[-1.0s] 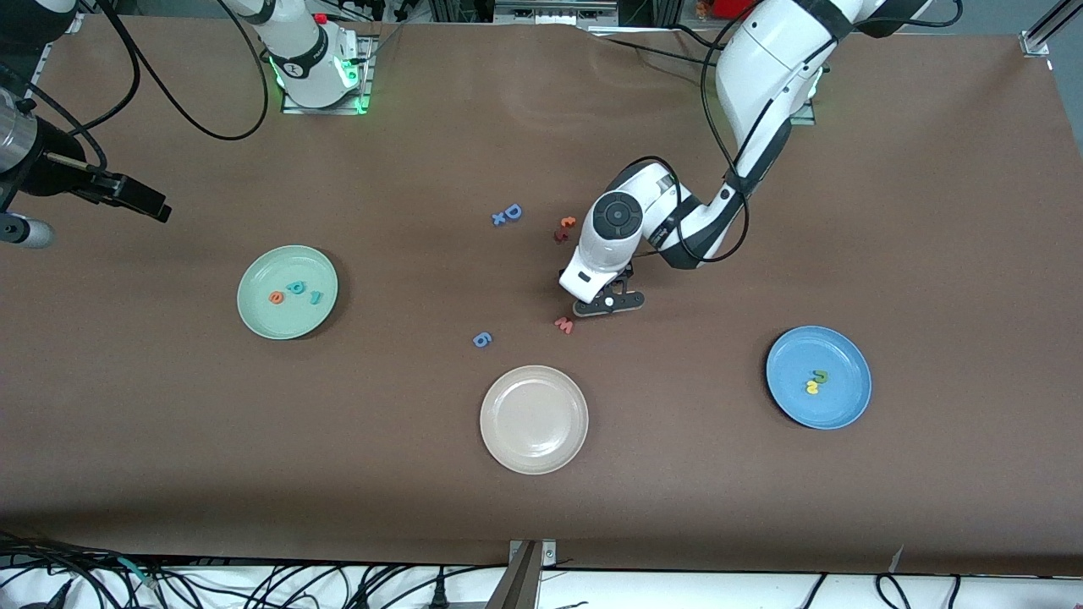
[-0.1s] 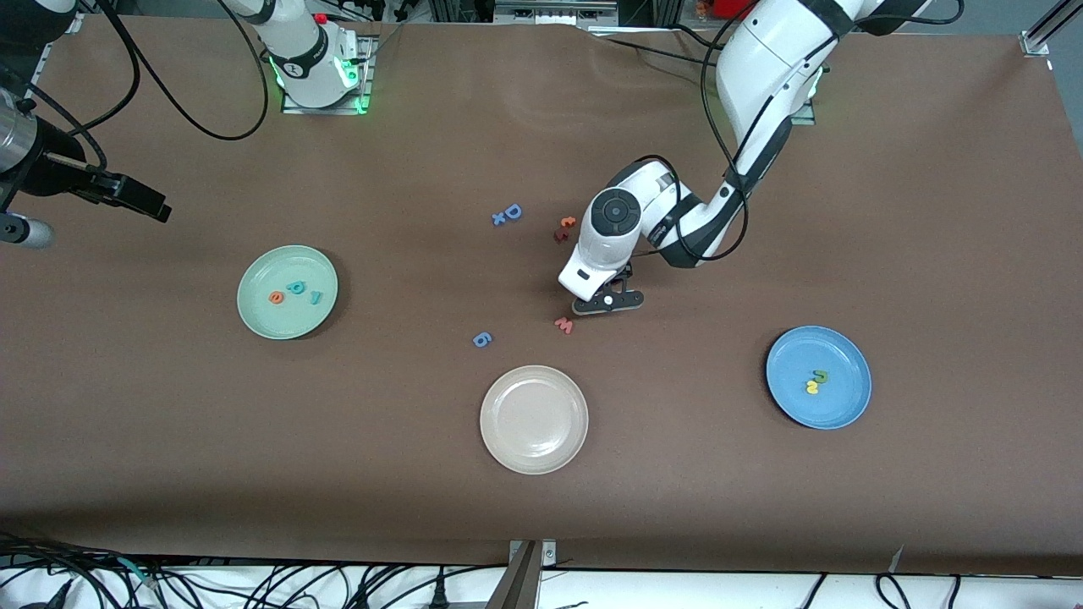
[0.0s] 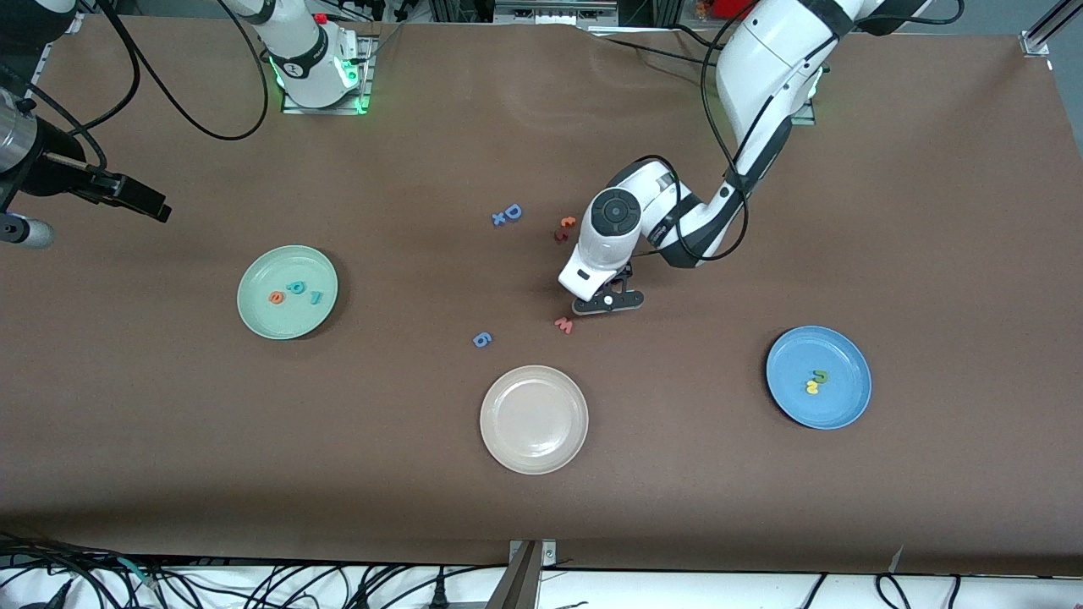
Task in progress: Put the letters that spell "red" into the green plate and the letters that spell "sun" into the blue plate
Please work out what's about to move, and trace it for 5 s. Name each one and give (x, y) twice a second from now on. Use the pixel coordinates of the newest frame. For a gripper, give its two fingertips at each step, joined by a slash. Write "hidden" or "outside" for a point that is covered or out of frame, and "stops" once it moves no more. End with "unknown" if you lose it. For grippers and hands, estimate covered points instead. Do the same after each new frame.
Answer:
robot's left gripper: (585, 287)/(597, 285) (607, 300)/(619, 299) (670, 317)/(683, 319) (746, 326)/(759, 332) (812, 342)/(826, 349) (824, 361)/(838, 367) (814, 368)/(846, 379) (812, 374)/(864, 379) (827, 324)/(889, 322) (920, 266)/(991, 258) (988, 224)/(1067, 218)

